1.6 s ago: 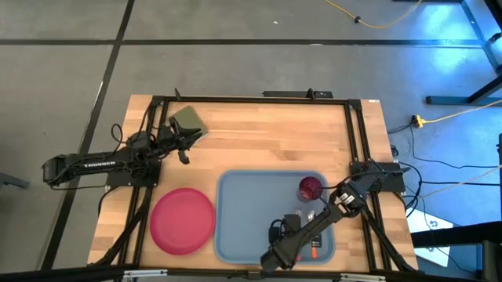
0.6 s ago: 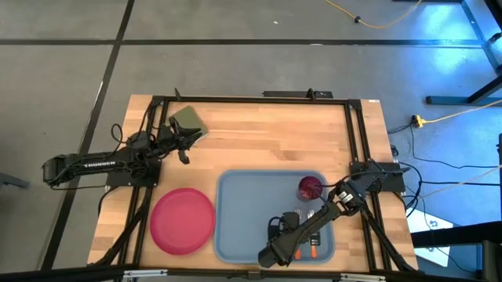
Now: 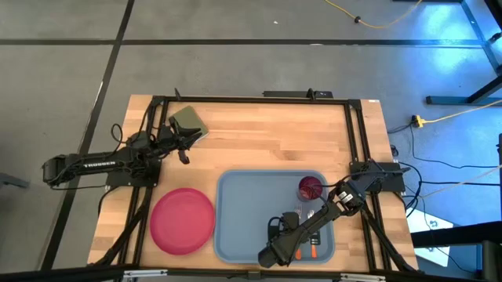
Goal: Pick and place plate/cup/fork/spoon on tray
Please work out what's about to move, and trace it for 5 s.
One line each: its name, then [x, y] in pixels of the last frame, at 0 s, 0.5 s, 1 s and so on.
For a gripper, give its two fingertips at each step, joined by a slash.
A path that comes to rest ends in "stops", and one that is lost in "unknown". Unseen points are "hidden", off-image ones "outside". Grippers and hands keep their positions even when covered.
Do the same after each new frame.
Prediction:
robot's left gripper: [201, 130]/[202, 133] [201, 130]/[202, 133] [201, 130]/[202, 133] [201, 130]/[202, 133] [206, 147]/[206, 150] [203, 135]/[203, 138] [201, 131]/[202, 134] [203, 145]/[202, 148] [203, 145]/[202, 148] [202, 153]/[202, 156] [189, 174]/[189, 177]
robot's right gripper: [298, 231]/[300, 231] [296, 231]/[302, 231] [296, 231]/[302, 231] [281, 233]/[288, 233] [251, 213]/[258, 210] [240, 162]/[247, 159] [259, 112]/[264, 108] [290, 92]/[296, 89] [315, 120]/[321, 118] [317, 123]/[323, 122] [316, 129]/[322, 127]

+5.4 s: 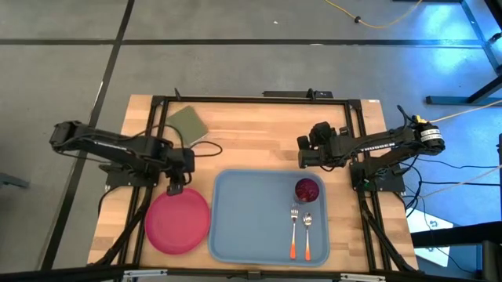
pink plate: [177, 220] [177, 220] [177, 221] [177, 223] [180, 219] [187, 215] [213, 213] [239, 211] [251, 212] [253, 215] [255, 218]
robot's left gripper: [185, 182]/[185, 185] [182, 185]/[182, 188] [186, 189]/[186, 192] [182, 191]/[182, 191] [175, 188]/[175, 188] [186, 181]/[186, 181] [217, 172]/[217, 172] [233, 181]/[233, 181] [241, 183]/[241, 183] [243, 189]/[243, 189] [242, 188]/[242, 188]

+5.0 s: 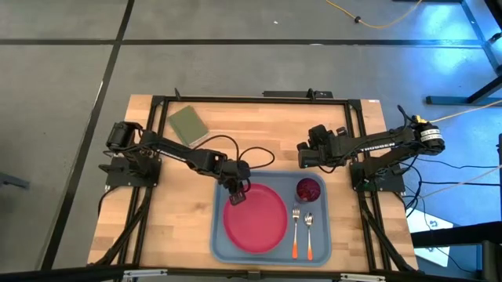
robot's left gripper: [242, 188]/[242, 188] [243, 187]/[244, 188] [245, 183]/[245, 185] [238, 175]/[238, 176] [222, 156]/[222, 158] [215, 149]/[215, 151] [210, 154]/[209, 156] [206, 154]/[206, 156] stops
robot's right gripper: [315, 134]/[321, 131] [315, 134]/[321, 131] [315, 134]/[321, 131] [312, 131]/[317, 127] [317, 130]/[322, 125] [319, 143]/[323, 138] [330, 180]/[327, 172] [323, 179]/[321, 172] [323, 167]/[322, 160] [324, 168]/[323, 160] [323, 182]/[321, 175]

